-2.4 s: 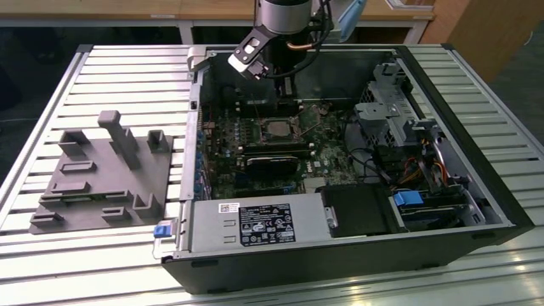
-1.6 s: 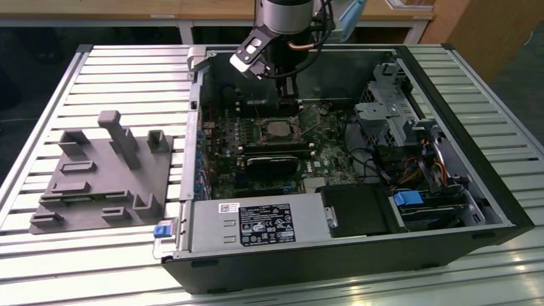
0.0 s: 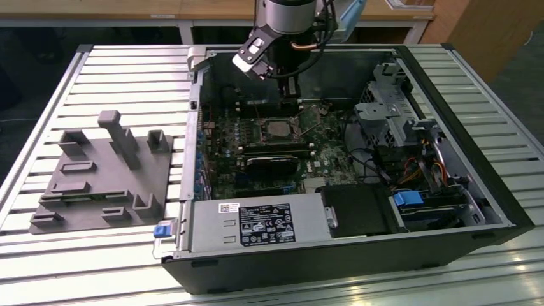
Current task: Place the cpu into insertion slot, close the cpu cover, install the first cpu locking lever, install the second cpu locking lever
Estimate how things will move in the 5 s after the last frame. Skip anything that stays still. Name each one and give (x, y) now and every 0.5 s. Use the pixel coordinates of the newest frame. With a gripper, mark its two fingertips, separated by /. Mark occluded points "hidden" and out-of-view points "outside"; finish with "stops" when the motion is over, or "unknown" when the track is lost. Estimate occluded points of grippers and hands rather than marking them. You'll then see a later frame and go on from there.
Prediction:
gripper: (285, 116)/(285, 116) (286, 116)/(286, 116) (287, 116)/(287, 116) (289, 116)/(289, 116) (291, 115)/(291, 115) (291, 113)/(291, 113) (295, 113)/(295, 113) (299, 113)/(299, 112) stops

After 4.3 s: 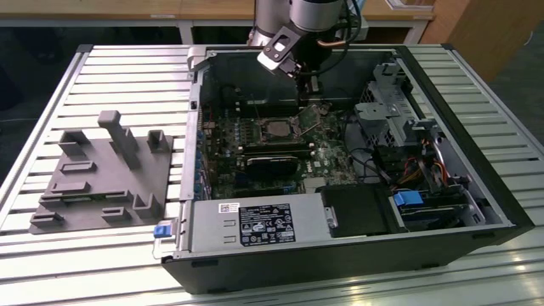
gripper: (301, 113)/(301, 113) (301, 113)/(301, 113) (302, 113)/(302, 113) (306, 113)/(306, 113) (310, 113)/(310, 113) (314, 114)/(314, 113) (316, 114)/(316, 114) (317, 115)/(317, 115) (320, 116)/(319, 115) (322, 116)/(322, 115) (324, 116)/(324, 116)

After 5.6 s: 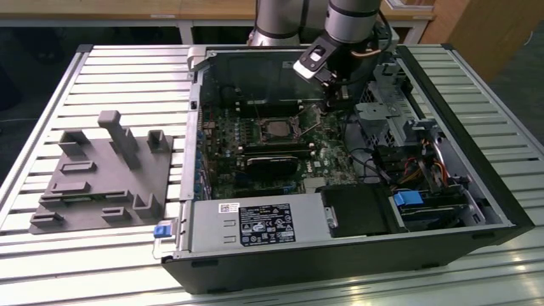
metal CPU socket cover: (307, 120) (307, 120) (306, 119) (302, 118) (299, 117) (295, 118) (288, 122) (280, 128) stops
gripper: (326, 117)/(326, 117) (326, 119)/(325, 119) (322, 120)/(322, 119) (315, 120)/(315, 120) (309, 120)/(309, 120) (303, 121)/(303, 121) (298, 121)/(298, 121) (293, 122)/(292, 122) (287, 124)/(287, 124) (286, 127)/(286, 127) (285, 129)/(285, 129)

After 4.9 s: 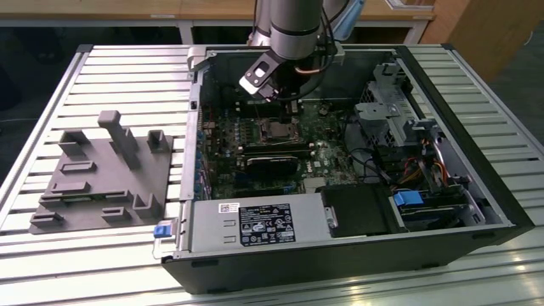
gripper: (285, 128)/(285, 128) (283, 129)/(283, 129) (278, 130)/(278, 130) (272, 132)/(272, 131) stops

